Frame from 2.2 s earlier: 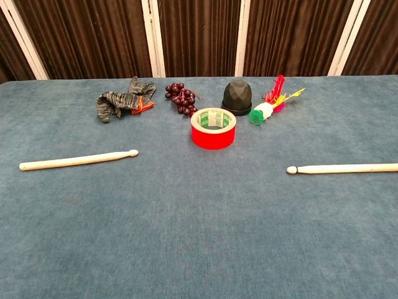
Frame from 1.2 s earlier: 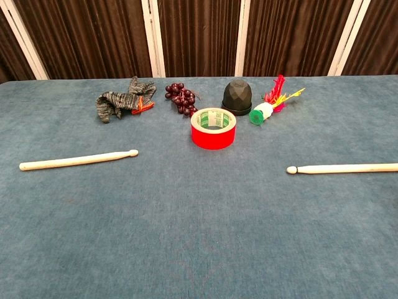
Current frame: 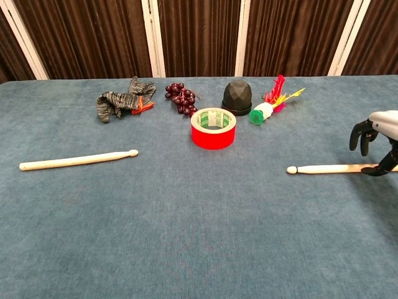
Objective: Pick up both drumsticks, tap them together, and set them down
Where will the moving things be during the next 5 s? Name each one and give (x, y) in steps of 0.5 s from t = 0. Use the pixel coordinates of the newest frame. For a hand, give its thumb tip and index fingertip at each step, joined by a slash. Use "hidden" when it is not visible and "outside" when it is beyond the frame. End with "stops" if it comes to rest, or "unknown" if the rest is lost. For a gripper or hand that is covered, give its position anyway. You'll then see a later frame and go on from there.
wooden drumstick with black ring: (348, 169) (348, 169) (348, 169) (348, 169) (348, 169) (348, 169) (348, 168) (346, 168) (345, 167) (341, 164) (338, 153)
right robot hand: (363, 170)/(353, 148) (365, 172)/(359, 155) (372, 172)/(366, 157) (372, 174)/(367, 160) (371, 175)/(368, 161) (370, 174)/(370, 162) (368, 173)/(367, 162) (365, 173)/(365, 163) (364, 172)/(364, 162) (361, 170)/(362, 160) (357, 161)/(359, 150)

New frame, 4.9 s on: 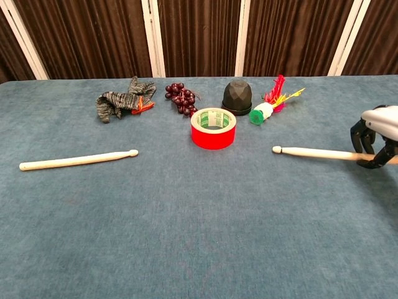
wooden drumstick with black ring: (338, 155) (337, 146) (348, 109) (356, 83) (360, 75) (364, 75) (368, 77) (370, 81) (371, 83) stops
left robot hand: outside outside outside outside (0, 149)/(7, 125) (5, 157)/(13, 136) (23, 164)/(31, 147) (40, 167)/(46, 152) (47, 169)/(52, 157) (49, 171)/(54, 159) (52, 169)/(55, 159)
right robot hand: (358, 163)/(359, 152) (357, 154)/(358, 143) (371, 122)/(374, 110) (383, 99)/(387, 86) (388, 92)/(392, 78) (392, 92)/(396, 78) (396, 94)/(397, 80) (397, 96)/(397, 82) stops

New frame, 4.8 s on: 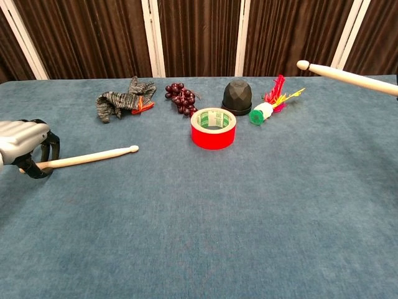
wooden drumstick with black ring: (370, 83) (371, 85) (372, 84) (373, 81) (375, 69) (355, 52) (318, 42) (292, 38) (270, 34) (263, 26) (266, 32)
plain wooden drumstick: (78, 160) (78, 158) (71, 156) (70, 147) (56, 118) (90, 67) (149, 46) (185, 38) (206, 41) (217, 45) (225, 44)
left robot hand: (51, 169)/(55, 159) (53, 169)/(55, 159) (45, 169)/(47, 158) (45, 159)/(47, 148) (30, 132)/(32, 119) (59, 89)/(58, 75) (117, 76)/(116, 61) (153, 74)/(151, 61) (176, 78)/(173, 66) (188, 81)/(185, 68) (197, 82)/(193, 69)
right robot hand: (397, 98)/(397, 85) (397, 100)/(397, 86) (397, 99)/(397, 85) (397, 97)/(397, 83) (397, 85)/(397, 71) (379, 69)/(383, 56) (343, 61)/(347, 49) (317, 59)/(321, 47) (297, 56)/(301, 44) (289, 48)/(294, 35) (292, 54)/(297, 41)

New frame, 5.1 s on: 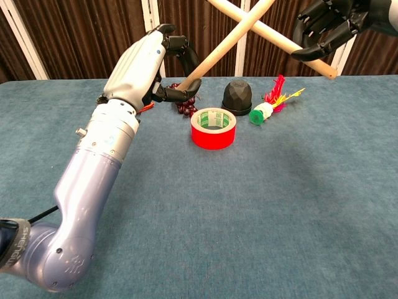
wooden drumstick with black ring: (267, 33) (271, 35) (267, 34) (276, 33) (301, 45) (322, 80) (335, 121) (346, 146) (354, 160) (358, 162) (360, 164)
plain wooden drumstick: (226, 44) (223, 44) (210, 34) (199, 28) (182, 17) hidden hidden (20, 96) (47, 142) (70, 152) (91, 157)
left robot hand: (199, 82)/(195, 70) (197, 79)/(192, 67) (183, 71)/(178, 60) (174, 62)/(171, 48) (159, 49)/(157, 31) outside outside outside (16, 150)/(22, 138) (40, 160)/(46, 148) (60, 163)/(67, 153)
right robot hand: (293, 55)/(297, 42) (297, 57)/(301, 45) (294, 55)/(297, 43) (302, 53)/(306, 41) (323, 62)/(328, 49) (343, 92)/(345, 80) (357, 131)/(357, 119) (370, 155)/(369, 144) (380, 167)/(378, 156) (383, 170)/(382, 160) (386, 172)/(385, 161)

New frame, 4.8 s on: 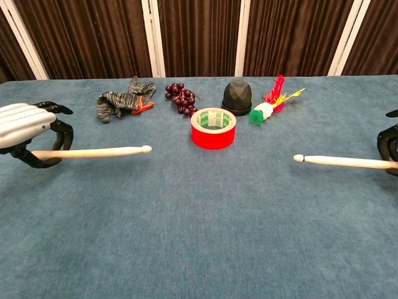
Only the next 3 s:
wooden drumstick with black ring: (361, 163) (359, 165) (354, 163) (349, 163) (349, 171) stops
plain wooden drumstick: (91, 153) (92, 164) stops
left robot hand: (60, 159)/(65, 149) (60, 169)/(70, 158) (36, 142)/(52, 126) (15, 120)/(36, 99) (6, 117)/(27, 97) outside outside
right robot hand: (387, 171)/(386, 160) (386, 173)/(384, 162) (378, 170)/(377, 160) (374, 170)/(369, 156) (385, 170)/(364, 139) (397, 150)/(376, 98) outside

